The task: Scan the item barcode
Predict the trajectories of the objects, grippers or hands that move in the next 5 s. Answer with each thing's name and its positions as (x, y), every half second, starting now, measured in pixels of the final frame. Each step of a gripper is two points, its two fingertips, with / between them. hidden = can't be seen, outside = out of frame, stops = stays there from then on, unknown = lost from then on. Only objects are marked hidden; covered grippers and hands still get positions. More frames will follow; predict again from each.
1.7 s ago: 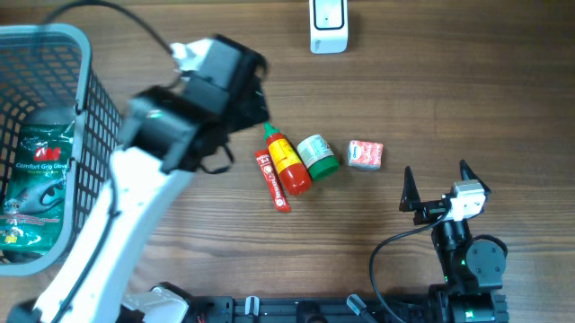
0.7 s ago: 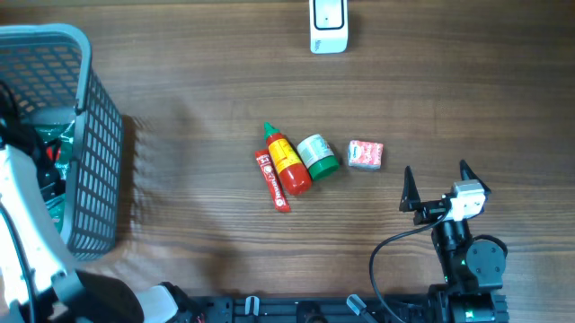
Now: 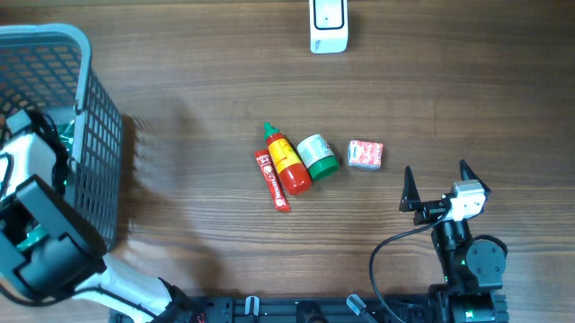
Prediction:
green 3M gloves packet: (36, 188) (83, 165) (130, 143) (177, 121) (238, 173) (250, 197) (251, 204) stops
robot's left gripper: (84, 215)/(60, 185) (49, 188)/(49, 188) outside (148, 139)/(149, 138) (210, 165)/(210, 165) (211, 173)/(242, 176) (202, 140)/(248, 145) (59, 87)/(102, 46) (7, 166)/(31, 112) (47, 227)/(63, 183) (28, 252)/(38, 209)

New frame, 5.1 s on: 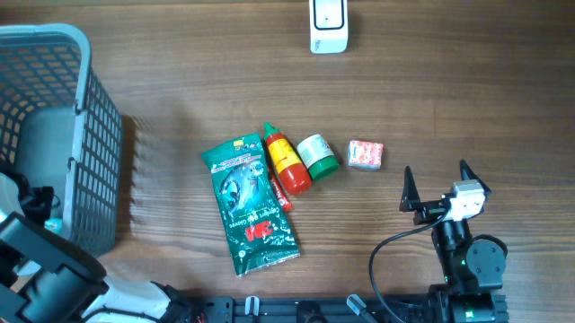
teal wipes packet: (32, 231) (32, 231) (27, 191) (21, 141) (172, 104) (300, 142) (339, 164) (341, 181) (334, 197) stops
robot's left gripper: (35, 258)/(44, 216) (46, 252)/(48, 220) (59, 216)/(61, 203) (11, 163)/(13, 145) (177, 112)/(188, 103) (311, 153)/(326, 152) (330, 165)/(346, 166) (319, 185)/(344, 189) (321, 152)/(367, 161) (273, 108)/(324, 112) (223, 93)/(277, 90)

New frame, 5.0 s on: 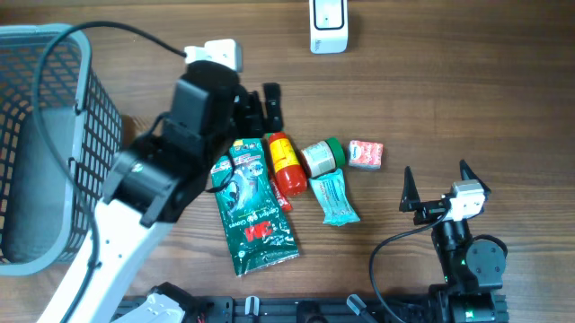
teal wipes packet: (334, 197) (334, 197) (334, 197) (334, 197) (334, 199) (332, 204) (330, 208) (319, 202) (294, 181) (280, 161) (285, 141)
robot's left gripper: (223, 93)/(277, 90) (149, 185)/(208, 177) (142, 201)/(202, 193) stops
robot's right gripper: (408, 168)/(459, 161) (383, 182)/(401, 175) (376, 185)/(389, 193) (360, 167)/(381, 188) (330, 196)/(361, 193) (305, 193)/(334, 184) (325, 204)/(335, 201) (314, 206)/(316, 205) (292, 177)/(293, 177) (277, 152)/(277, 152) (279, 127)/(279, 128)

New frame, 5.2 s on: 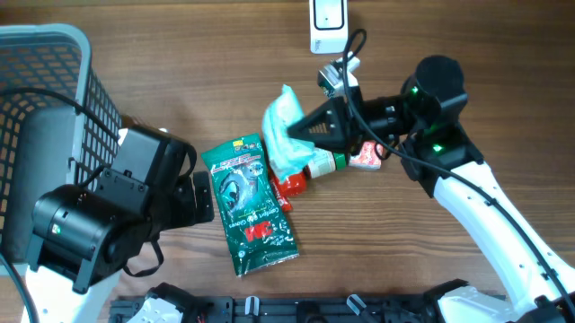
teal wipes packet: (287, 133) (318, 131) (320, 104) hidden hidden hidden hidden hidden hidden hidden hidden
small pink packet: (366, 154) (366, 154) (366, 154) (366, 154) (366, 154) (366, 154) (366, 154) (366, 154) (366, 154) (365, 156) (354, 141)
robot's right gripper: (294, 134)/(294, 135) (328, 132)/(328, 132) (324, 106)/(324, 105) (303, 62)/(304, 61) outside outside outside outside (406, 105)/(436, 129) (364, 147)/(379, 163) (366, 159)/(366, 160)

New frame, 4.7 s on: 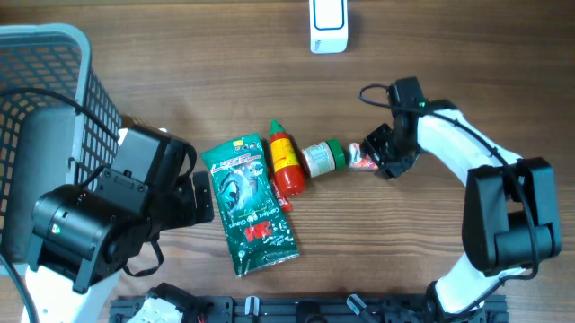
small pink packet: (365, 157) (346, 130) (339, 104) (351, 65) (358, 30) hidden hidden hidden hidden hidden hidden
robot's right gripper: (364, 157)/(376, 172) (364, 137)/(365, 139) (341, 139)/(340, 138) (372, 70)/(374, 69) (363, 5)/(364, 4) (347, 7)/(348, 5) (514, 46)/(517, 45) outside (432, 73)/(456, 113) (328, 129)/(350, 165) (336, 150)/(349, 172)

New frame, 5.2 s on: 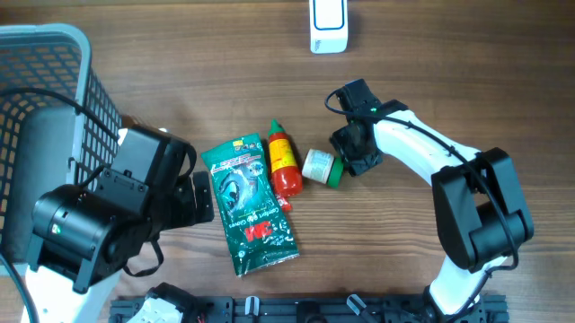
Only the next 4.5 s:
jar with green lid: (323, 168) (323, 168) (325, 170) (326, 170) (327, 170) (327, 174) (369, 122) hidden hidden (358, 115)
robot's right gripper: (339, 149)/(352, 169) (340, 152)/(348, 190) (327, 157)/(334, 196) (340, 136)/(355, 152) (327, 149)/(359, 173) (330, 157)/(350, 176) (373, 91)/(399, 103) (389, 66)/(417, 75) (357, 78)/(396, 86) (360, 96)/(399, 118)

